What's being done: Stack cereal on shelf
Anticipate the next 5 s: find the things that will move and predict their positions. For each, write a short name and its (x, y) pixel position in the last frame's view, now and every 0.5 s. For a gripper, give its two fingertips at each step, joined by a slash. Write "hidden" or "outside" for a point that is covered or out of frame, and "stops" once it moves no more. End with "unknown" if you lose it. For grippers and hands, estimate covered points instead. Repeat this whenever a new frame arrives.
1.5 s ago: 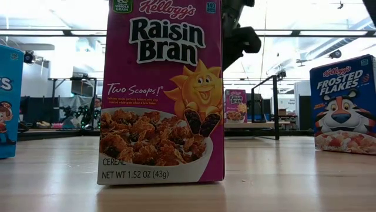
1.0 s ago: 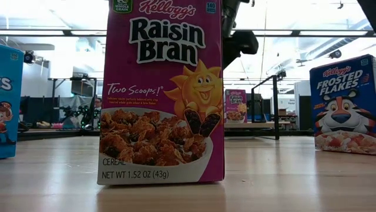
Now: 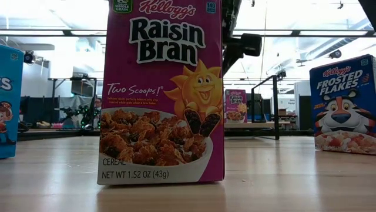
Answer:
robot's right gripper: (220, 79)/(199, 75) (217, 85)/(196, 80) (219, 94)/(198, 89) (218, 95)/(202, 92) (209, 85)/(198, 83) (190, 50)/(188, 47) (199, 66)/(198, 65) (203, 88)/(202, 87) (202, 89)/(202, 87) (200, 79)/(199, 77) (207, 68)/(207, 69)

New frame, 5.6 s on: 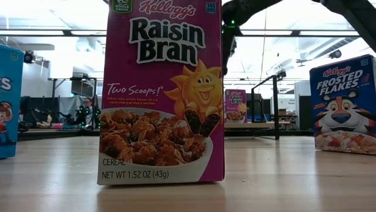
robot's left gripper: outside outside outside outside (178, 30)/(178, 30) (177, 40)/(177, 40) stops
robot's right gripper: (208, 98)/(208, 98) (202, 99)/(202, 99) (198, 97)/(198, 97) (213, 82)/(213, 82) (220, 83)/(220, 83) (215, 92)/(215, 92) (210, 94)/(210, 94) (207, 92)/(207, 92) (210, 90)/(210, 90) (199, 97)/(199, 97) (200, 104)/(200, 104)

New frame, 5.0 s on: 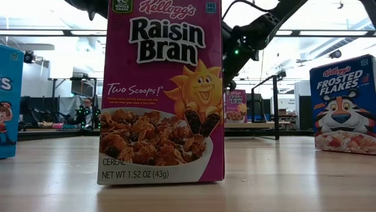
robot's left gripper: (177, 42)/(177, 42) (177, 42)/(177, 42) (177, 42)/(177, 42) (177, 42)/(177, 42) (177, 42)/(177, 42) (177, 42)/(177, 42) (179, 35)/(179, 35) (179, 28)/(182, 27) (190, 44)/(195, 44) (196, 75)/(200, 75) (195, 83)/(199, 81)
robot's right gripper: (200, 104)/(200, 104) (199, 104)/(199, 104) (200, 103)/(200, 103) (200, 103)/(200, 103) (199, 104)/(199, 104) (201, 102)/(201, 102) (204, 98)/(204, 98) (219, 77)/(219, 77) (226, 72)/(226, 72) (227, 74)/(227, 74) (228, 75)/(228, 75)

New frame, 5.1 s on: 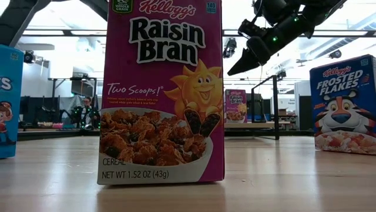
robot's left gripper: (195, 85)/(199, 83) (192, 86)/(196, 87) (192, 91)/(195, 91) (192, 92)/(195, 93) (192, 91)/(194, 93) (191, 91)/(193, 92) (192, 90)/(194, 90) (186, 72)/(188, 71) (175, 47)/(177, 43) (168, 34)/(169, 30) (168, 36)/(169, 31)
robot's right gripper: (228, 75)/(228, 75) (227, 74)/(227, 74) (227, 73)/(227, 73) (227, 73)/(227, 73) (227, 73)/(227, 73) (227, 73)/(227, 73) (227, 73)/(227, 73) (222, 67)/(222, 67) (200, 80)/(200, 80) (199, 87)/(199, 87) (202, 89)/(202, 89)

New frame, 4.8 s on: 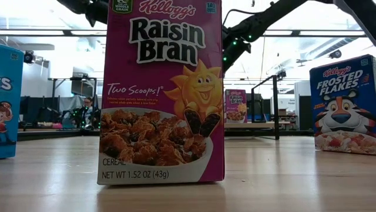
robot's left gripper: (168, 36)/(169, 31) (168, 36)/(169, 31) (168, 36)/(169, 31) (168, 36)/(169, 31) (168, 36)/(169, 31) (168, 36)/(169, 31) (168, 36)/(169, 31) (168, 36)/(169, 31) (169, 37)/(170, 31) (165, 46)/(168, 40) (160, 62)/(164, 61)
robot's right gripper: (199, 89)/(199, 89) (203, 89)/(203, 89) (201, 88)/(201, 88) (200, 85)/(200, 85) (199, 88)/(199, 88) (202, 91)/(202, 91) (203, 91)/(203, 91) (204, 92)/(204, 92) (206, 85)/(206, 85) (213, 72)/(213, 72) (225, 62)/(225, 62)

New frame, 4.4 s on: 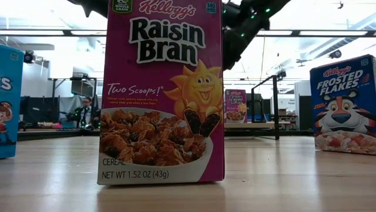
robot's left gripper: (169, 40)/(171, 34) (160, 57)/(164, 55) (165, 86)/(166, 86) (165, 94)/(165, 94) (163, 96)/(163, 96) (163, 102)/(163, 102) (160, 106)/(160, 106) (159, 107)/(159, 107) (166, 82)/(166, 82) (165, 52)/(165, 51) (154, 44)/(154, 28)
robot's right gripper: (211, 75)/(211, 75) (223, 64)/(223, 64) (231, 63)/(231, 63) (232, 65)/(232, 65) (232, 65)/(232, 65) (231, 64)/(231, 64) (231, 64)/(231, 64) (230, 64)/(230, 64) (230, 63)/(230, 63) (224, 55)/(224, 55) (224, 55)/(224, 55)

